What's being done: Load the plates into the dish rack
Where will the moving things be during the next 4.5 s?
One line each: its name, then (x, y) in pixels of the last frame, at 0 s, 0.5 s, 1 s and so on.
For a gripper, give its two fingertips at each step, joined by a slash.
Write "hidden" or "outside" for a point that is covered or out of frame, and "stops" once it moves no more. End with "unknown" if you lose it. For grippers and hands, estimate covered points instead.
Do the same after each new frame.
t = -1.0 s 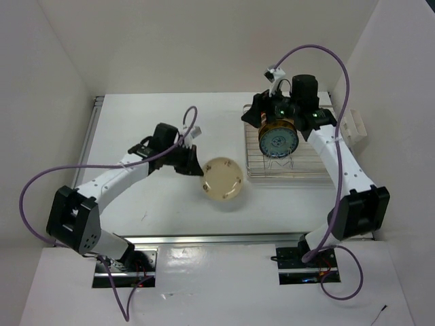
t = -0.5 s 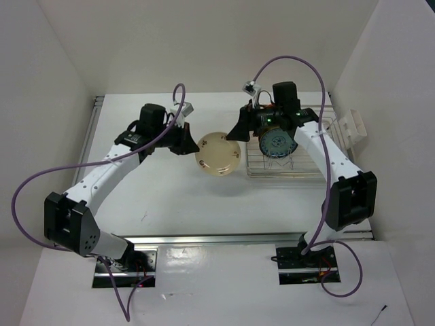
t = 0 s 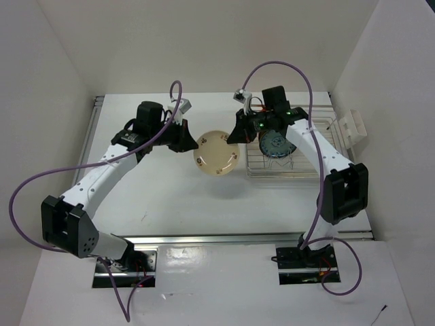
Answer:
cream plate with floral marks: (217, 153) (251, 135) (271, 136) (274, 133) (274, 124) (274, 129) (276, 136) (277, 138) (277, 150) (279, 148)
robot's left gripper: (198, 145)/(198, 145) (173, 126)/(191, 132) (154, 125)/(172, 126) (150, 125)/(167, 125) (151, 125)/(167, 124) (151, 126)/(168, 125) (153, 129)/(169, 128) stops
robot's right gripper: (228, 141)/(228, 141) (261, 121)/(261, 120) (281, 134)/(281, 133) (280, 129)/(280, 128) (282, 109)/(282, 108) (282, 123)/(282, 122) (283, 127)/(284, 127) (284, 129)/(284, 128) (280, 148)/(286, 125) (259, 126)/(276, 113)

